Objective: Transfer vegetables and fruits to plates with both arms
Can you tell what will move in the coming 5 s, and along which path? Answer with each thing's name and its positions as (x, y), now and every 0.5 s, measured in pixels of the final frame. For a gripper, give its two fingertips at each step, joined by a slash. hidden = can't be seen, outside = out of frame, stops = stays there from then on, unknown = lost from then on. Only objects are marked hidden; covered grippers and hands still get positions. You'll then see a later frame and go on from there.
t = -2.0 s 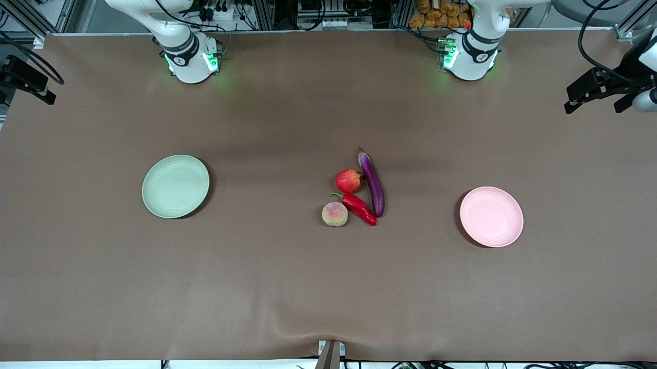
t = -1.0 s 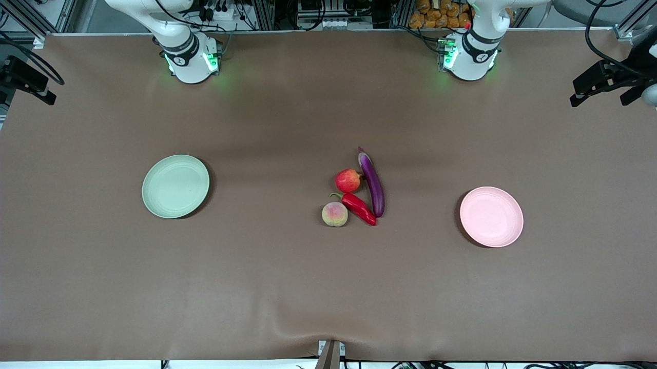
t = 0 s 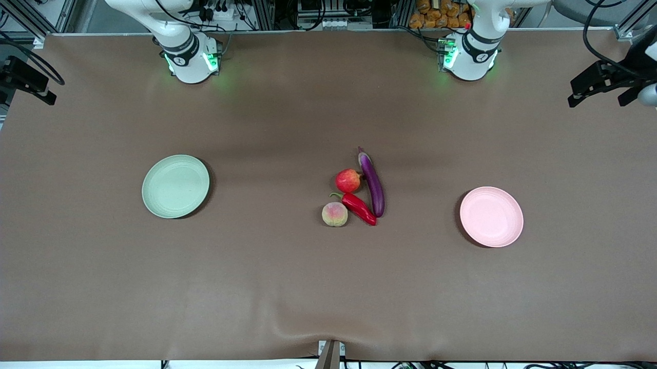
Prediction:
purple eggplant: (372, 183) (372, 183) (372, 183) (372, 183) (372, 183) (372, 183) (372, 183) (372, 183) (372, 183) (378, 183) (402, 182)
robot's left gripper: (571, 104)/(617, 103) (538, 112)/(583, 113) (481, 133)/(522, 138) (420, 155)/(454, 156) (391, 168)/(420, 164) (377, 183)/(403, 176) (377, 193)/(402, 184) (366, 194)/(390, 184) (364, 193)/(386, 184) (370, 192)/(380, 188) (407, 191)/(418, 187)

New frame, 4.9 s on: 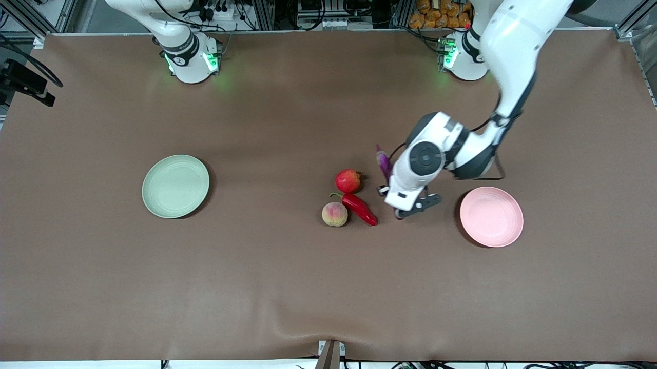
purple eggplant: (390, 181) (429, 182) (468, 183) (497, 185) (500, 192) (500, 197) stops
yellow-pink peach: (335, 214) (335, 214) (335, 214) (335, 214) (335, 214) (335, 214) (335, 214) (334, 215) (333, 217) (301, 223) hidden
robot's left gripper: (391, 191)/(401, 187) (448, 199)/(460, 196) (479, 196)/(491, 193) (498, 193)/(510, 191) (496, 199)/(507, 197) (495, 207)/(505, 204) (495, 208)/(505, 205) (492, 212)/(515, 205) (486, 211)/(513, 204) (455, 206)/(482, 195) (398, 206)/(423, 191)
robot's right gripper: (7, 101)/(52, 102) (19, 113)/(62, 114) (49, 140)/(88, 142) (117, 168)/(150, 173) (221, 198)/(245, 217) (289, 205)/(309, 224) (313, 200)/(330, 220) (324, 207)/(342, 225) (326, 210)/(342, 225) (293, 216)/(309, 233) (229, 207)/(251, 220)

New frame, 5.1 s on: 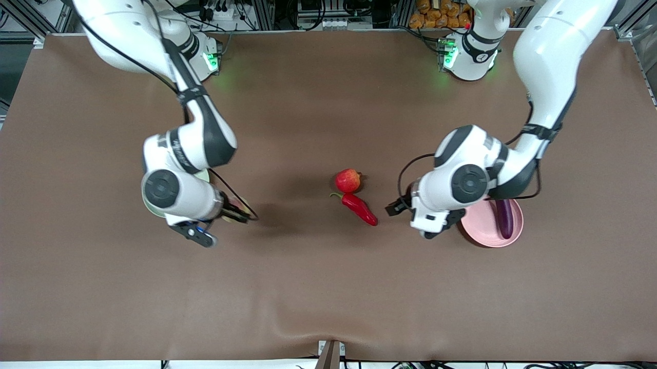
red chili pepper: (357, 208) (357, 208) (357, 208) (384, 212) (429, 218) (475, 224) (501, 221) (495, 225) (489, 228) stops
robot's left gripper: (391, 207)/(415, 191) (362, 213)/(381, 196) (352, 217)/(368, 200) (358, 218)/(364, 211) (411, 245)/(418, 239) (473, 234)/(482, 232) (497, 226)/(506, 226) (489, 230)/(508, 230) (521, 216)/(556, 214) (565, 179)/(610, 175) (577, 138)/(625, 133)
robot's right gripper: (221, 204)/(243, 215) (166, 179)/(188, 182) (152, 172)/(173, 175) (157, 169)/(178, 172) (155, 168)/(179, 171) (177, 171)/(201, 181) (270, 175)/(290, 196) (328, 168)/(335, 195) (340, 167)/(348, 192) (342, 169)/(350, 193) (345, 173)/(352, 192)

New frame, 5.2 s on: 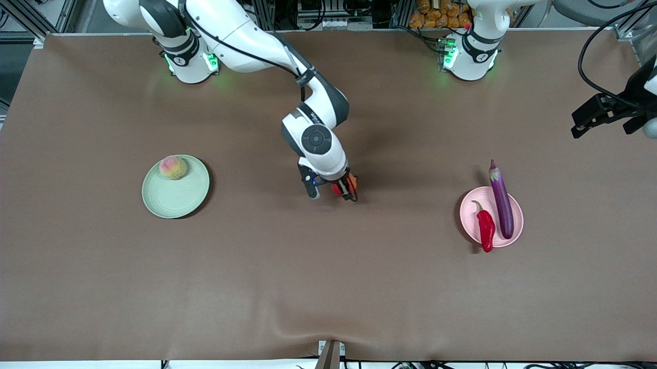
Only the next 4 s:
red pomegranate: (344, 184) (277, 184) (211, 184) (184, 186) (186, 189) stops
robot's left gripper: (575, 135)/(622, 130) (568, 127)/(615, 123) (571, 126)/(618, 121) (574, 125)/(621, 121) (580, 124)/(627, 118) (578, 123)/(626, 118) (572, 123)/(620, 118) (571, 117)/(619, 113) (568, 111)/(614, 107)
robot's right gripper: (338, 174)/(347, 193) (283, 173)/(299, 192) (187, 177)/(209, 189) (170, 185)/(191, 194) (174, 184)/(194, 193) (168, 185)/(193, 195) (150, 195)/(176, 206) (113, 195)/(143, 206) (62, 162)/(102, 168)

